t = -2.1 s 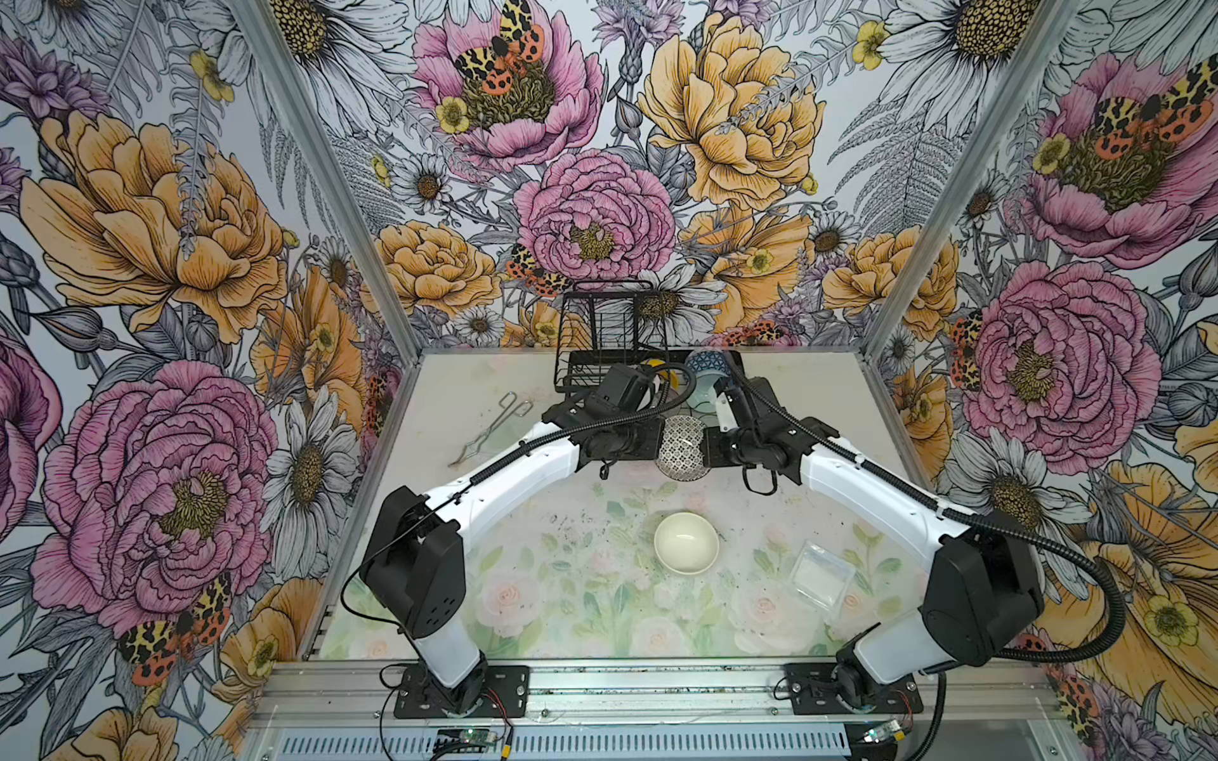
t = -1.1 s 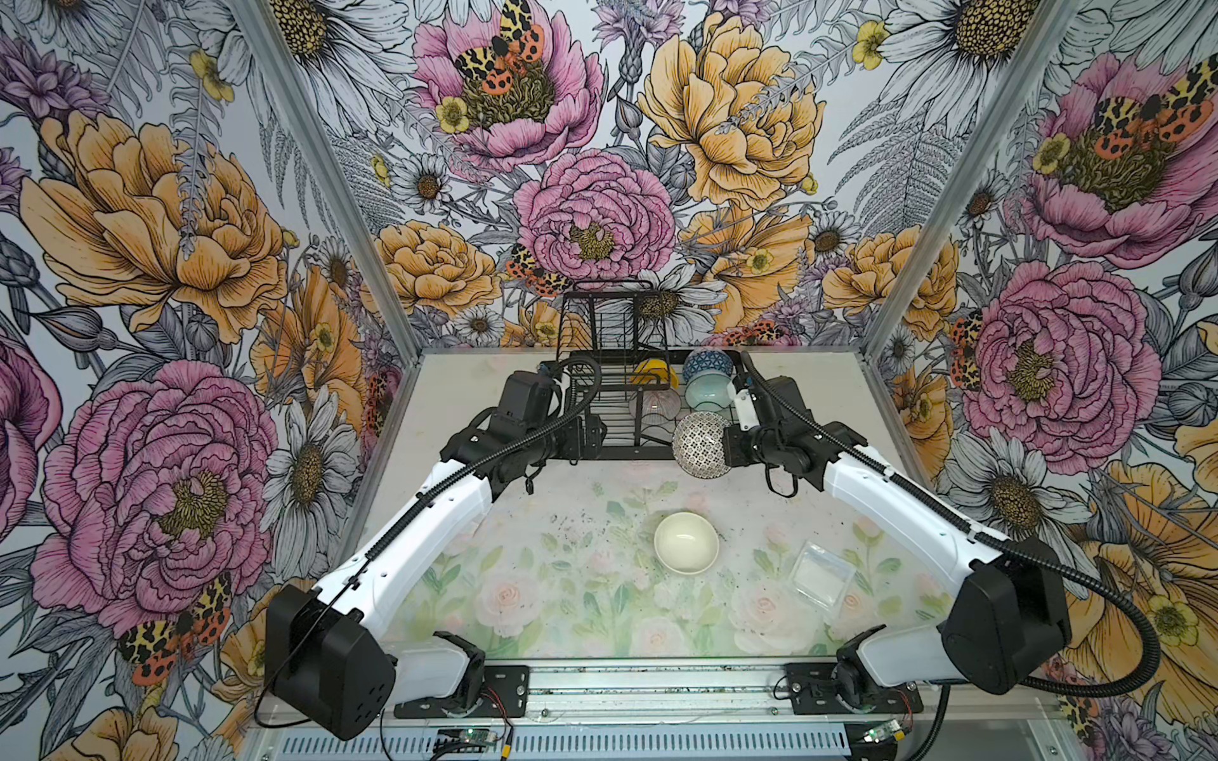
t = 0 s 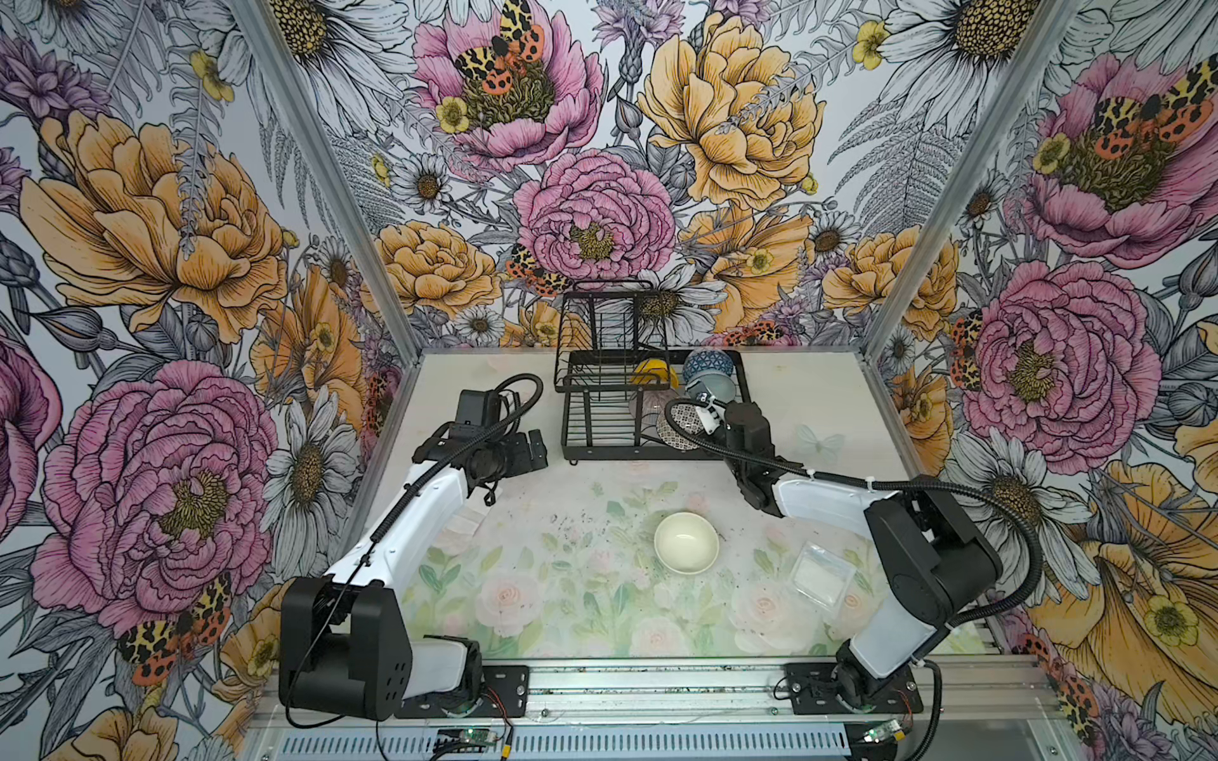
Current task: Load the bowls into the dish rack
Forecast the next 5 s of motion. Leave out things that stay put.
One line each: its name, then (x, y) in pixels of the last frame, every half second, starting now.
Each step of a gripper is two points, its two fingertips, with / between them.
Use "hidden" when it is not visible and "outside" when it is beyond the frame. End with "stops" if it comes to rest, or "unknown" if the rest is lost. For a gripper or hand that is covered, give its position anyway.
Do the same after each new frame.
black and white patterned bowl: (689, 422) (679, 420) (672, 424) (665, 429) (662, 429) stops
robot's right gripper: (705, 405)/(708, 403) (698, 392)/(701, 390) (695, 398)/(697, 396) (681, 398)/(683, 396) (672, 395)/(675, 393) (668, 397)/(670, 395) (671, 404)/(673, 402) (671, 401)/(673, 399) (665, 410)/(667, 408) stops

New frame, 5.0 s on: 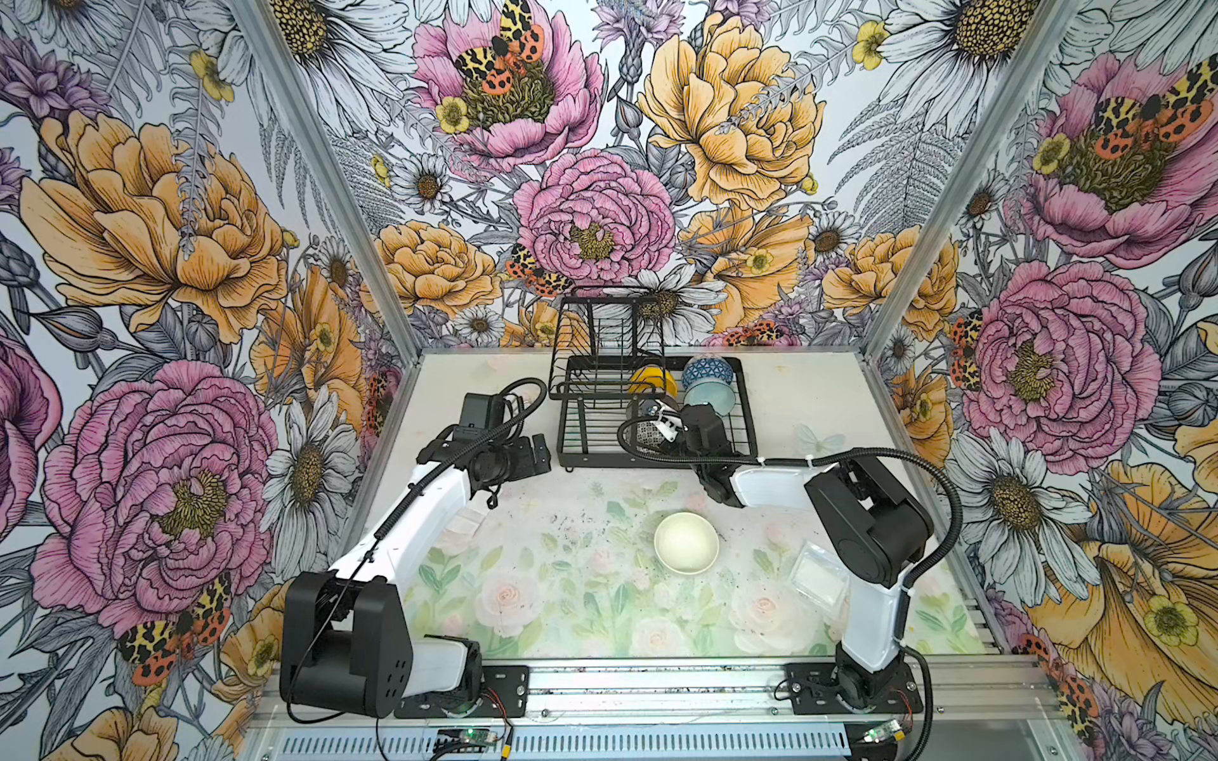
robot's right gripper: (669, 413)/(670, 411) (669, 415)/(671, 412) (676, 404)/(678, 402) (674, 402)/(677, 400) (667, 408)/(669, 406) (660, 412)/(662, 410) (657, 416)/(662, 410) (655, 419)/(665, 407) (653, 427)/(674, 404) (658, 429)/(686, 400) (659, 439)/(690, 404)

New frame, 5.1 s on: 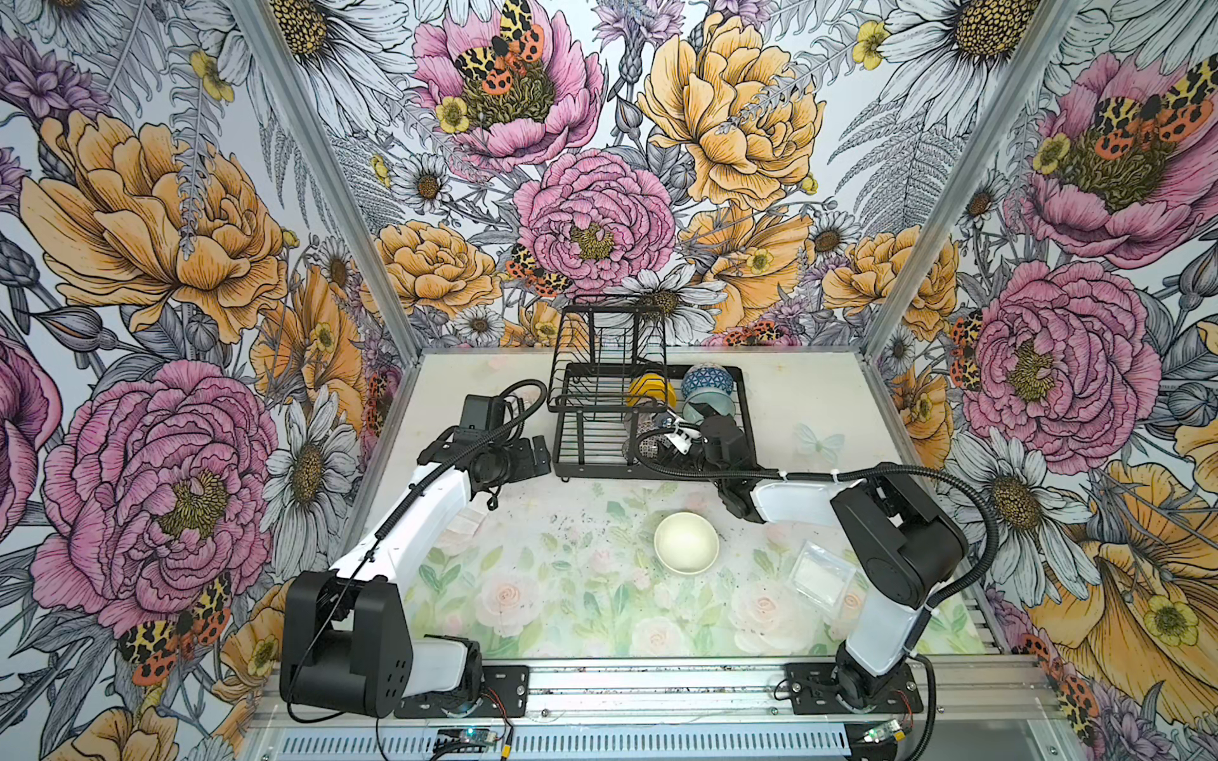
robot's left gripper: (504, 470)/(549, 458) (503, 469)/(549, 457) (503, 469)/(549, 457) (504, 469)/(549, 457) (512, 472)/(559, 462) (541, 475)/(590, 473) (583, 500)/(630, 503) (623, 517)/(658, 521) (640, 524)/(668, 527) (650, 533)/(666, 534) (657, 533)/(666, 533)
robot's right gripper: (659, 441)/(690, 406) (664, 438)/(695, 404) (667, 438)/(693, 400) (674, 447)/(698, 407) (685, 448)/(716, 408) (722, 432)/(775, 411) (726, 457)/(775, 454) (721, 467)/(769, 464) stops

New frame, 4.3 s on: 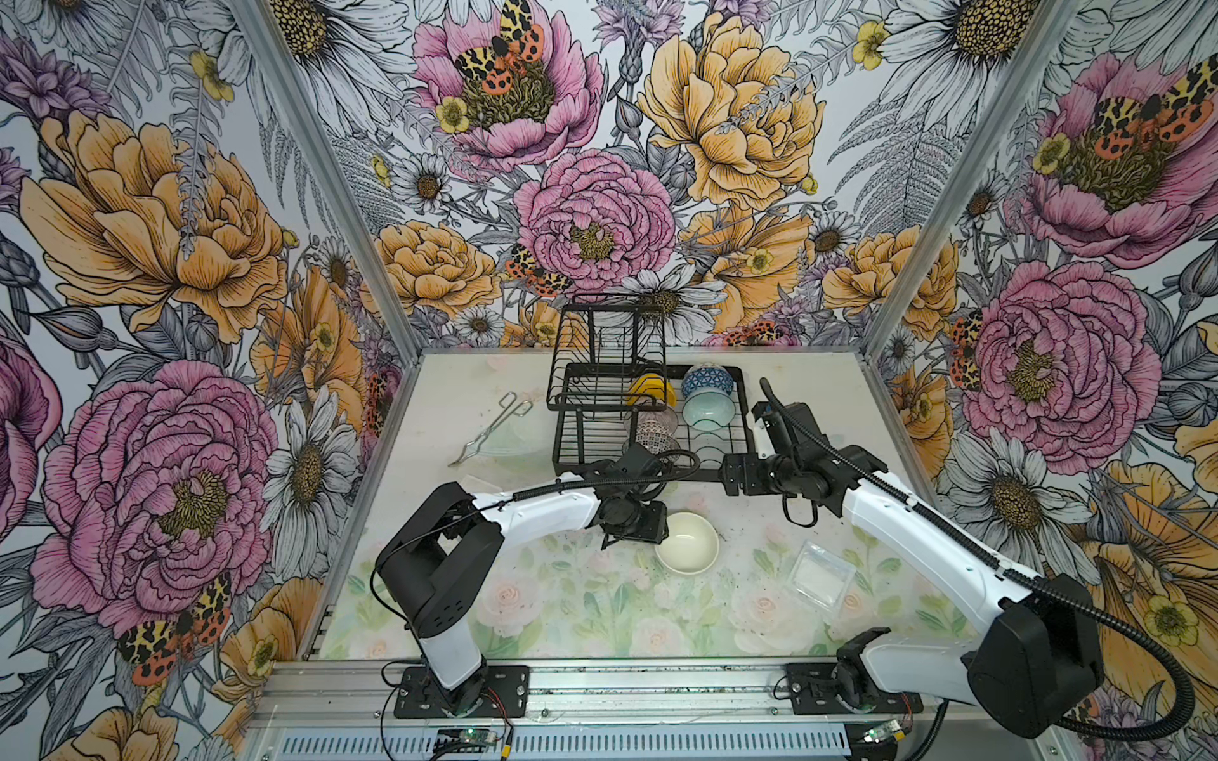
cream bowl: (685, 544) (684, 541) (683, 537) (685, 522) (689, 504) (685, 497) (683, 495) (685, 495) stops
robot's left gripper: (646, 533)/(667, 535) (654, 532)/(665, 533) (659, 534)/(662, 534) (657, 533)/(660, 533) (660, 498)/(663, 498) (656, 490)/(659, 491) (657, 489)/(660, 490) (656, 488)/(659, 489) (651, 478)/(671, 482) (641, 473)/(682, 481) (618, 458)/(667, 467)
robot's right gripper: (721, 474)/(767, 471) (721, 476)/(768, 473) (723, 476)/(770, 473) (722, 478)/(769, 474) (711, 474)/(753, 468) (707, 478)/(735, 473) (702, 485)/(717, 482) stops

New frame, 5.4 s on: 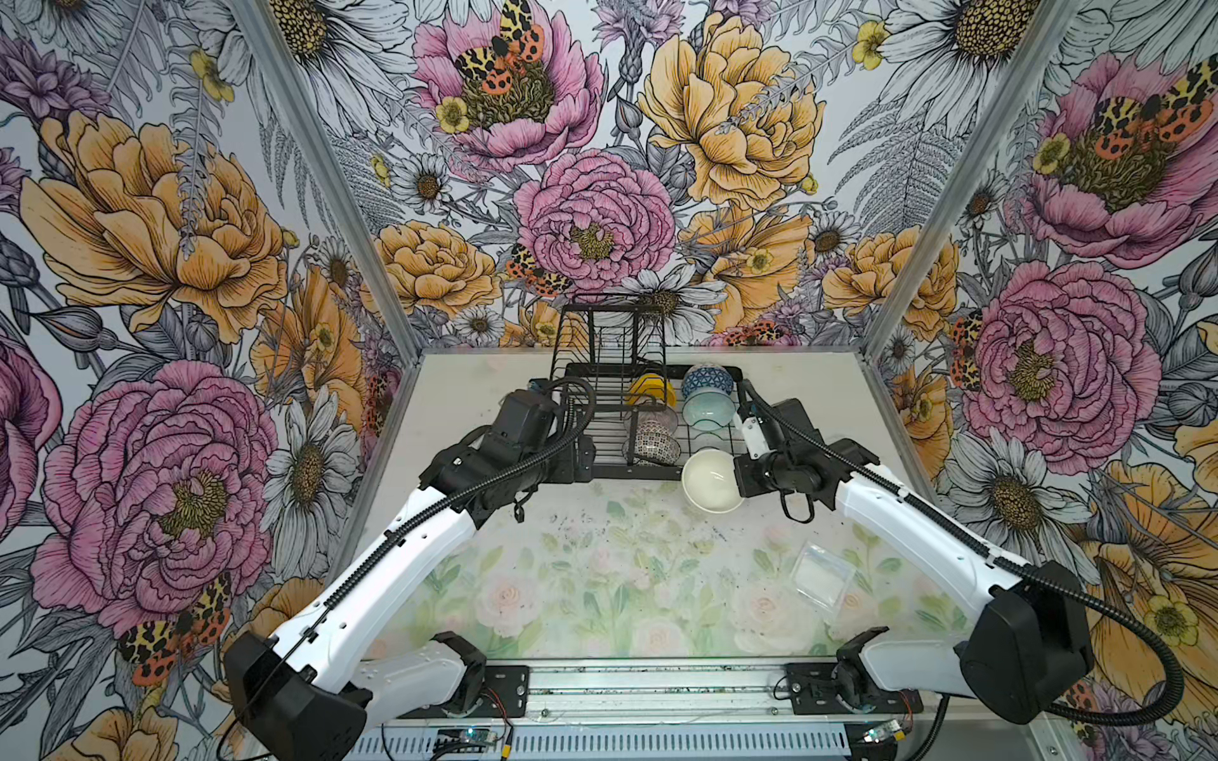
cream bowl: (714, 481) (715, 461) (717, 440) (714, 429) stops
robot's left gripper: (541, 452)/(594, 452) (492, 477)/(542, 466) (502, 478)/(550, 467) stops
robot's right gripper: (736, 474)/(740, 473) (756, 436)/(760, 434) (750, 412)/(753, 410) (734, 409)/(737, 407) stops

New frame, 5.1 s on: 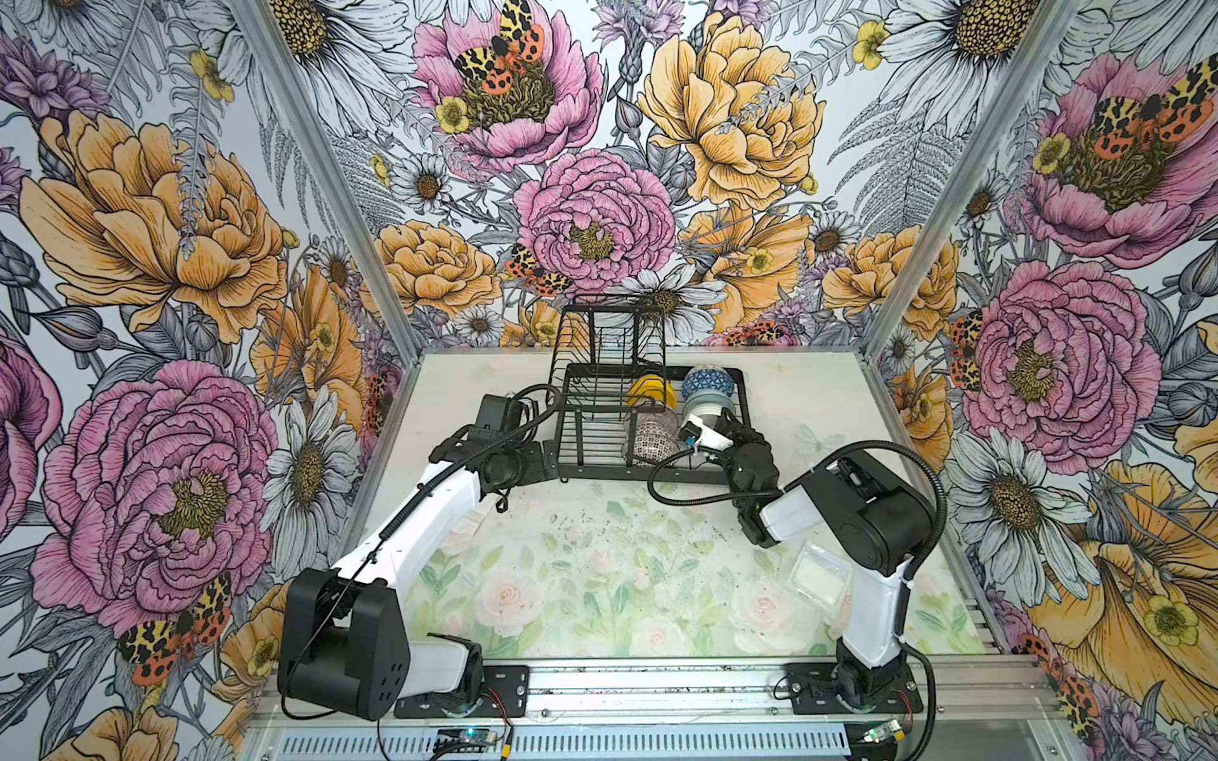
robot's right gripper: (725, 412)/(728, 409) (725, 411)/(727, 408) (724, 410)/(726, 408) (724, 417)/(726, 415) (720, 424)/(728, 416) (722, 423)/(731, 414) (727, 401)/(759, 384) (733, 403)/(765, 398) (732, 412)/(755, 410) (734, 416)/(740, 415) (737, 425)/(740, 424)

